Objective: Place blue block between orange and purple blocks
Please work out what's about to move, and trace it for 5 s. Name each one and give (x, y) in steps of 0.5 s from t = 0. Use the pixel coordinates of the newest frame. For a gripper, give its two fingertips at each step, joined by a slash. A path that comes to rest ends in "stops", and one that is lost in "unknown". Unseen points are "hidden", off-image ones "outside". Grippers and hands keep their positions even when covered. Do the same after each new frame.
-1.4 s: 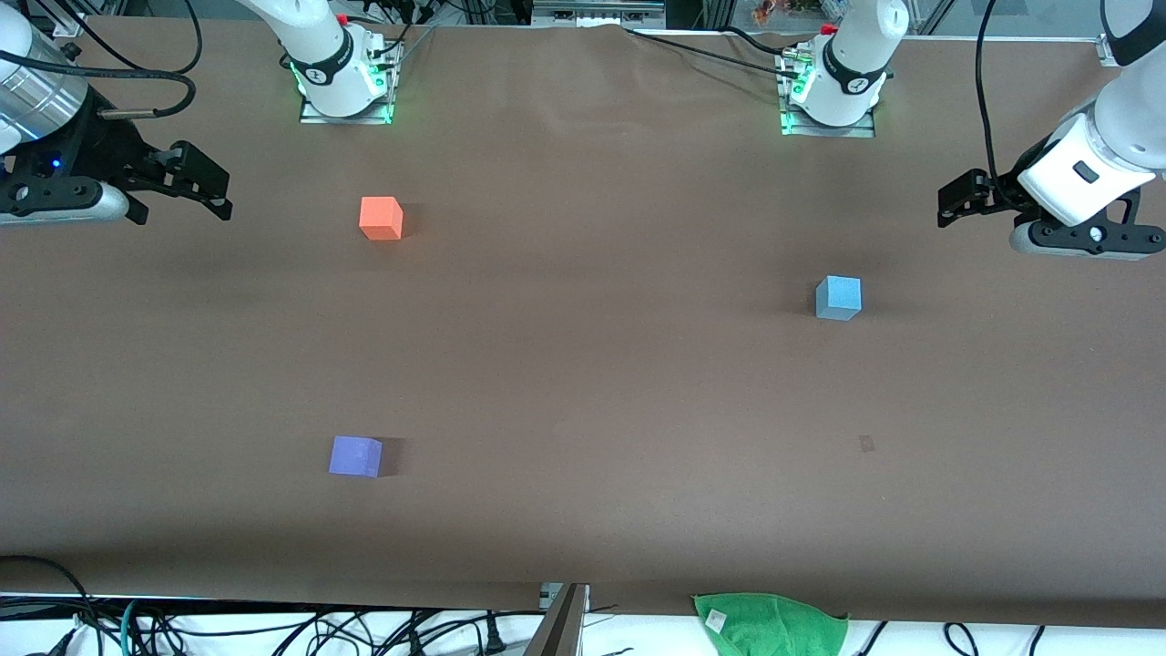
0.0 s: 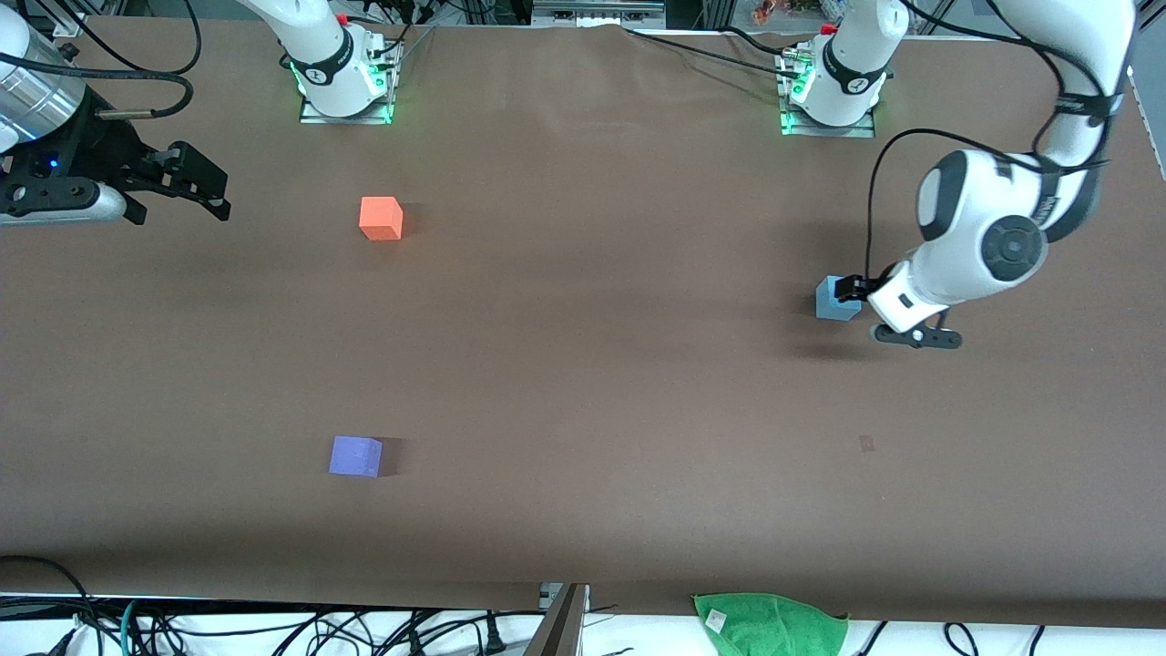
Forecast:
light blue block: (838, 297) (838, 297) (838, 297) (838, 297) (838, 299) hidden hidden hidden hidden (598, 310) (598, 310)
robot's left gripper: (841, 297)/(892, 302) (825, 292)/(873, 299) (818, 295)/(865, 303) (818, 296)/(849, 301) (820, 295)/(850, 302) (742, 303)/(774, 314) (618, 310)/(648, 315) (586, 304)/(614, 307) (572, 309)/(617, 314) (588, 264)/(642, 270) (731, 242)/(798, 246)
robot's right gripper: (147, 218)/(224, 214) (146, 218)/(222, 214) (143, 218)/(219, 215) (143, 219)/(219, 215) (143, 219)/(219, 215) (142, 219)/(218, 215) (142, 219)/(218, 215) (142, 219)/(218, 215) (142, 219)/(218, 215) (142, 221)/(218, 218) (205, 241)/(277, 235)

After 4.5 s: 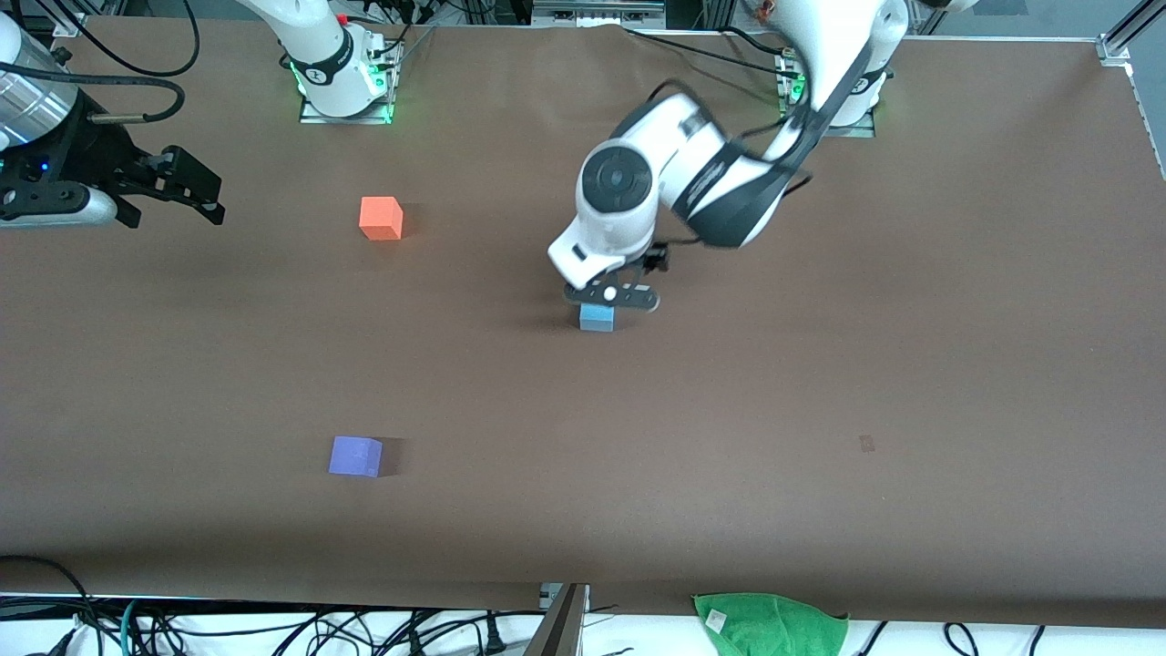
light blue block: (598, 310) (598, 310) (598, 310) (598, 310) (598, 310) (598, 310) (597, 310) (590, 315) (488, 329) (386, 343) (366, 340)
robot's left gripper: (592, 260)/(646, 265) (745, 242)/(813, 245) (923, 262)/(996, 263) (941, 286)/(1016, 292) (956, 246)/(1026, 250) (952, 235)/(1022, 240) (954, 221)/(1024, 226) (948, 217)/(1018, 223) stops
robot's right gripper: (143, 222)/(219, 219) (213, 243)/(284, 237) (376, 281)/(437, 284) (533, 291)/(585, 300) (583, 281)/(631, 285) (573, 291)/(621, 292) (573, 301)/(619, 302) (578, 309)/(607, 310) (473, 346)/(504, 346) (355, 347)/(385, 346) (348, 335)/(377, 335)

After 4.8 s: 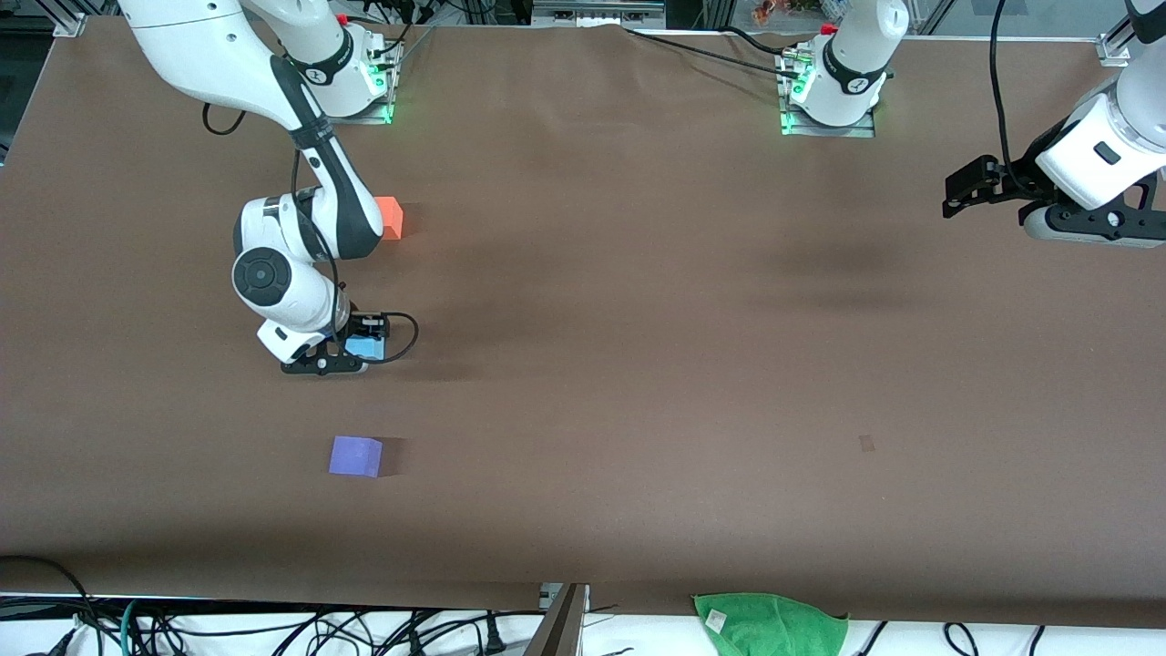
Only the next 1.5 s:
robot's right gripper: (348, 337)/(377, 336) (351, 334)/(380, 335) (348, 338)/(385, 340) (300, 346)/(356, 349)

